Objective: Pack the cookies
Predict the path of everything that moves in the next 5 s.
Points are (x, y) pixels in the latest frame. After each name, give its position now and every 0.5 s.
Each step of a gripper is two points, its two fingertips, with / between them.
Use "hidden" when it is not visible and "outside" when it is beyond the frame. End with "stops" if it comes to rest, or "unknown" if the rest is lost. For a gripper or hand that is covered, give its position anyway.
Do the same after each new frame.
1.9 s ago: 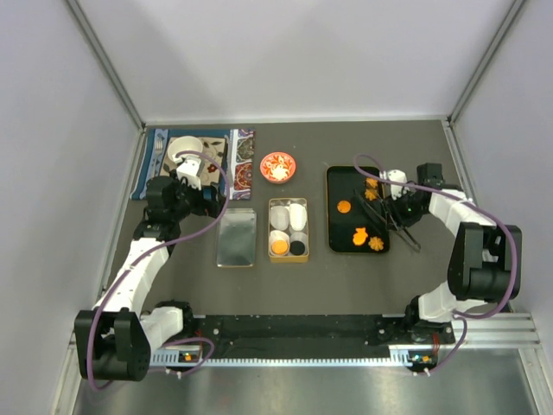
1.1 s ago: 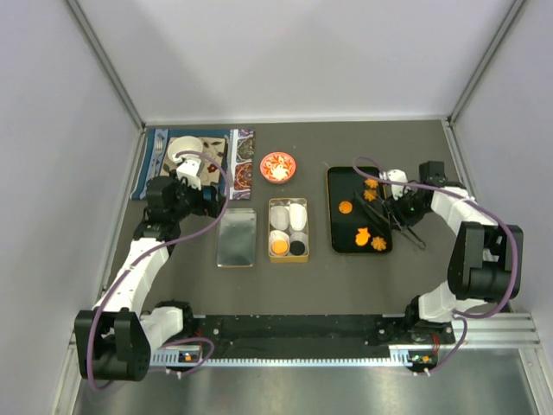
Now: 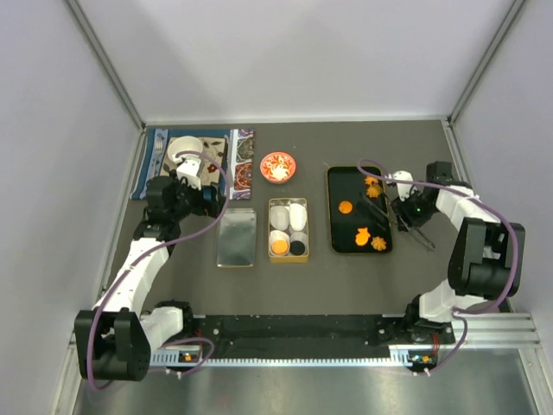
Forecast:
metal tongs: (398, 220) (398, 220) (399, 220) (403, 209) (404, 207) (396, 214) (385, 219) (379, 222) stops
robot's right gripper: (400, 229)/(409, 223) (399, 232)/(407, 226) (400, 231)/(407, 226) (400, 216)/(407, 211) (400, 217)/(408, 211) (391, 223)/(399, 216) (381, 229)/(390, 221) (380, 230)/(390, 221) (378, 233)/(387, 224) stops

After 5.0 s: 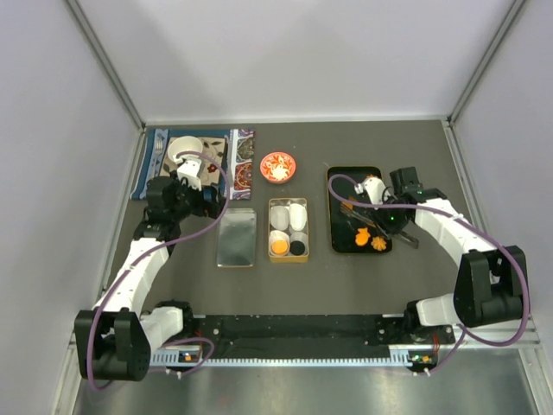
metal tongs: (378, 227) (380, 218) (356, 214) (338, 215) (334, 217) (334, 217) (336, 217) (338, 216) (363, 205) (396, 220) (396, 217)
round orange cookie: (347, 207) (348, 201) (322, 200) (301, 206) (298, 211) (299, 211) (298, 215) (296, 219) stops
robot's right gripper: (381, 233)/(387, 227) (382, 224)/(388, 218) (364, 216)/(370, 209) (342, 225)/(346, 217) (337, 224)/(341, 217) (337, 226)/(340, 219) (338, 231)/(343, 219) (339, 227)/(344, 217) (359, 212)/(365, 205) (396, 231)/(404, 225) (397, 229)/(405, 223)

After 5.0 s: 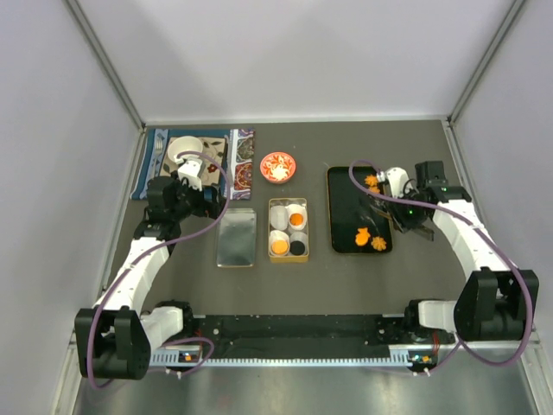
metal tongs: (396, 217) (399, 202) (401, 201) (400, 203) (399, 206) (396, 208) (395, 208) (393, 210) (393, 212) (393, 209) (394, 200)
flower-shaped orange cookie: (373, 191) (373, 191) (372, 192) (371, 192) (369, 193) (366, 195) (364, 195) stops
robot's right gripper: (397, 227)/(405, 221) (399, 213)/(408, 207) (401, 213)/(411, 207) (401, 215)/(410, 209) (401, 217)/(410, 211) (394, 219)/(402, 213) (395, 220)/(404, 213) (395, 220)/(403, 213) (394, 221)/(401, 215) (396, 218)/(401, 214) (393, 211)/(399, 206)

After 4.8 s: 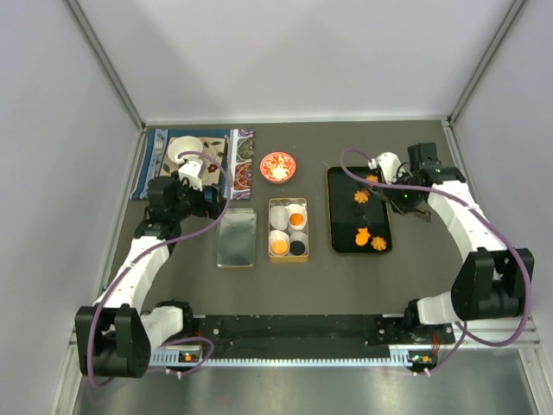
metal tongs: (394, 200) (393, 202) (391, 205) (391, 207) (391, 210) (392, 210) (374, 205) (337, 199) (319, 211) (317, 210) (341, 191)
flower-shaped orange cookie: (361, 197) (361, 197) (361, 197) (361, 197) (361, 197) (362, 197) (343, 194) (304, 192) (283, 209) (278, 217) (278, 218)
robot's right gripper: (395, 210)/(399, 206) (392, 213)/(401, 205) (391, 213)/(400, 204) (390, 219)/(400, 210) (393, 219)/(399, 213) (394, 220)/(399, 214) (382, 210)/(387, 204) (343, 208)/(347, 201) (323, 219)/(325, 213) (320, 218)/(322, 214) (337, 200)/(339, 196)

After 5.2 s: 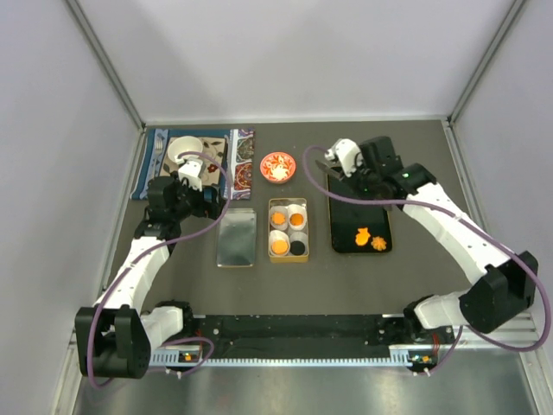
metal tongs: (353, 182) (394, 187) (429, 183) (425, 190) (422, 196) (419, 203) (416, 208) stops
robot's left gripper: (199, 191)/(225, 200) (198, 190)/(224, 198) (193, 188)/(220, 196) (193, 188)/(220, 196) (193, 188)/(220, 196) (193, 188)/(220, 196) (193, 188)/(220, 196) (193, 188)/(220, 196) (193, 188)/(220, 196) (193, 188)/(220, 196) (189, 186)/(217, 193)
robot's right gripper: (355, 192)/(358, 189) (394, 194)/(398, 192) (426, 193)/(430, 193) (420, 201)/(427, 200) (417, 208)/(428, 206) (415, 214)/(428, 212) (412, 219)/(427, 217) (410, 222)/(427, 218) (409, 223)/(430, 218) (411, 221)/(433, 217) (413, 189)/(440, 185)

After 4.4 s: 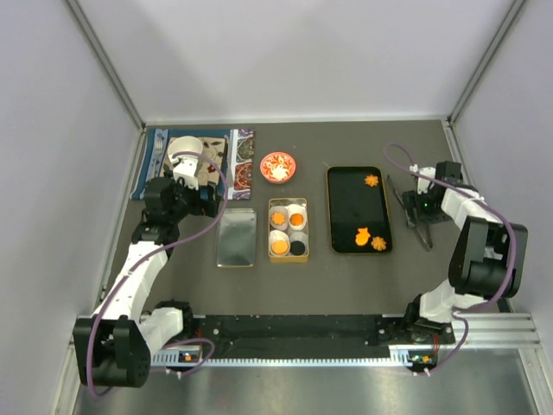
silver tin lid: (236, 238) (236, 238) (236, 238) (236, 238) (236, 237) (235, 237) (235, 235) (235, 225) (237, 209) (255, 185) (262, 176)
robot's left gripper: (193, 188)/(220, 196) (190, 187)/(217, 194) (189, 186)/(217, 192) (193, 185)/(221, 194) (201, 212)/(225, 219) (206, 221)/(223, 226) (215, 223)/(219, 224) (217, 220)/(217, 220) (220, 185)/(220, 185) (233, 154)/(233, 154) (240, 155)/(240, 155)
robot's right gripper: (410, 225)/(432, 222) (414, 194)/(440, 190) (410, 186)/(437, 182) (409, 182)/(438, 177) (392, 184)/(422, 176) (389, 183)/(418, 176) (390, 189)/(419, 182) (385, 196)/(413, 185) (345, 193)/(365, 175) (292, 187)/(306, 166) (267, 190)/(277, 174)

